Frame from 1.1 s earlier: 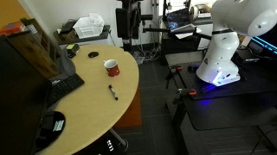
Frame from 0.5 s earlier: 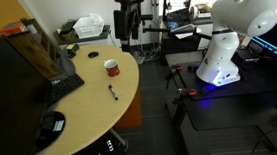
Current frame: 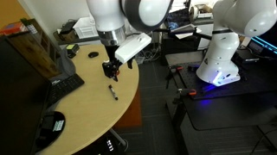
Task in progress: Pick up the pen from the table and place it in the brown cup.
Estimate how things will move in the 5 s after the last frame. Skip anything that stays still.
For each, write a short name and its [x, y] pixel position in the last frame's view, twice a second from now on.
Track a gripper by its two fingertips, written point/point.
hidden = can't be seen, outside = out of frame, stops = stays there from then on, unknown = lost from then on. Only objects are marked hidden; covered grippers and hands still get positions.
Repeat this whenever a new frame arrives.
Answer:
black and white marker pen: [113, 93] [113, 93] [113, 93] [113, 93] [113, 93] [112, 93] [110, 89] [104, 75] [102, 68] [103, 64] [109, 66]
gripper: [129, 69]/[116, 80] [120, 83]/[105, 91] [113, 87]/[99, 94] [112, 86]/[98, 94] [116, 83]/[103, 90] [116, 90]/[108, 94] [111, 89]/[109, 90] [107, 76]/[104, 76] [104, 69]/[101, 69] [105, 65]/[103, 65] [108, 65]/[103, 64]

